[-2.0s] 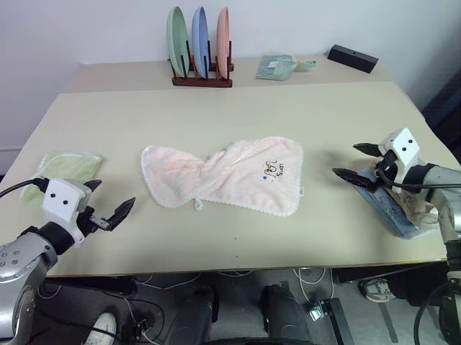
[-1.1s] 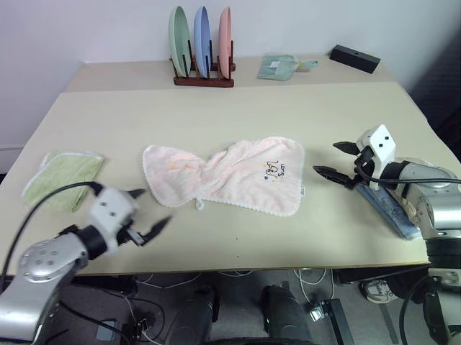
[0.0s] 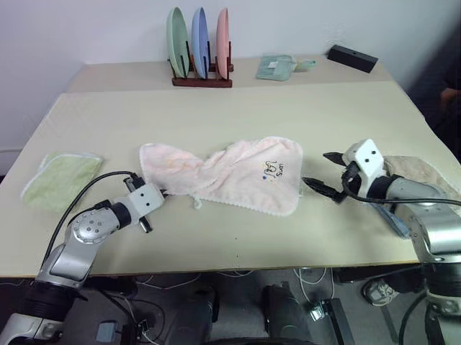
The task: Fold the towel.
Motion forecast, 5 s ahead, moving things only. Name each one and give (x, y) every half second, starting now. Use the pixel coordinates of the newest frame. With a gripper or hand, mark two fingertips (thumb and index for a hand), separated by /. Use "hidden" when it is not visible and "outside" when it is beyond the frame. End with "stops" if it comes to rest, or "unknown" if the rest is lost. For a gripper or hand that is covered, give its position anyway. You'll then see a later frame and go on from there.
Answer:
pink towel: (229, 175) (213, 180) (211, 178) (219, 152) (198, 116) (215, 201) (212, 193) (213, 191) stops
left gripper: (166, 190)/(168, 194) (138, 211)/(140, 214) (137, 210)/(140, 213) (122, 162)/(125, 166) (101, 134)/(103, 137) (99, 229)/(101, 231) (117, 177)/(119, 179) (130, 174)/(139, 183) (142, 168)/(159, 185) (168, 175)/(187, 197) (223, 194)/(237, 224)
right gripper: (323, 155)/(301, 178) (292, 132)/(270, 147) (280, 139)/(278, 141) (291, 116)/(289, 119) (297, 111)/(296, 114) (327, 208)/(325, 214) (313, 167)/(310, 172) (321, 171)/(311, 178) (336, 177)/(316, 187) (327, 194)/(310, 199) (298, 197)/(297, 190)
human hand: (440, 101)/(442, 111) (439, 95)/(437, 104) (432, 91)/(430, 100) (428, 90)/(427, 98) (416, 80)/(414, 91) (435, 96)/(432, 104) (428, 92)/(424, 100) (428, 92)/(425, 99) (429, 92)/(427, 100) (431, 93)/(429, 101) (426, 91)/(424, 99)

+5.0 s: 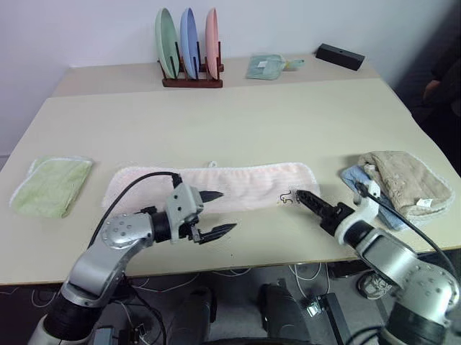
pink towel: (211, 189) (216, 189) (222, 189) (227, 188) (225, 189) (225, 190) (224, 190) (229, 190) (216, 186) (180, 176) (206, 185)
left gripper: (223, 194)/(237, 224) (222, 192)/(237, 221) (219, 191)/(234, 218) (217, 190)/(233, 216) (196, 183)/(215, 205) (179, 188)/(200, 206) (156, 209)/(184, 221) (171, 204)/(173, 199) (157, 190)/(157, 185) (120, 149)/(120, 144) (221, 192)/(224, 193)
right gripper: (298, 197)/(297, 190) (282, 190)/(280, 186) (262, 191)/(260, 190) (244, 194)/(242, 196) (264, 162)/(256, 172) (249, 186)/(247, 188) (254, 157)/(245, 174) (238, 155)/(230, 190) (235, 167)/(227, 204) (243, 169)/(234, 203) (248, 169)/(238, 203)
human hand: (426, 91)/(424, 99) (429, 93)/(427, 101) (431, 94)/(429, 102) (432, 94)/(430, 102) (426, 92)/(424, 100) (426, 93)/(424, 101) (424, 94)/(422, 103) (433, 98)/(431, 108) (434, 98)/(431, 108) (436, 101)/(434, 111) (431, 97)/(429, 106)

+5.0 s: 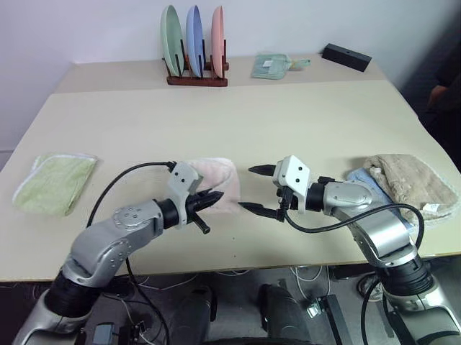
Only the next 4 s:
pink towel: (206, 185) (206, 185) (204, 186) (202, 187) (204, 185) (207, 184) (206, 170) (32, 174) (35, 186)
left gripper: (221, 192)/(224, 193) (212, 178)/(231, 191) (198, 178)/(207, 184) (191, 180)/(193, 181) (192, 184)/(195, 181) (193, 188)/(196, 181) (185, 174)/(187, 170) (26, 185)/(24, 183) (32, 201)/(30, 191)
right gripper: (248, 169)/(238, 203) (250, 170)/(241, 204) (225, 179)/(220, 193) (214, 185)/(211, 191) (226, 174)/(219, 195) (238, 163)/(228, 200) stops
human hand: (431, 97)/(429, 106) (431, 97)/(429, 106) (428, 97)/(425, 107) (425, 98)/(423, 108) (430, 104)/(428, 114) (434, 110)/(433, 121) (455, 134)/(457, 142) outside (457, 135)/(459, 143)

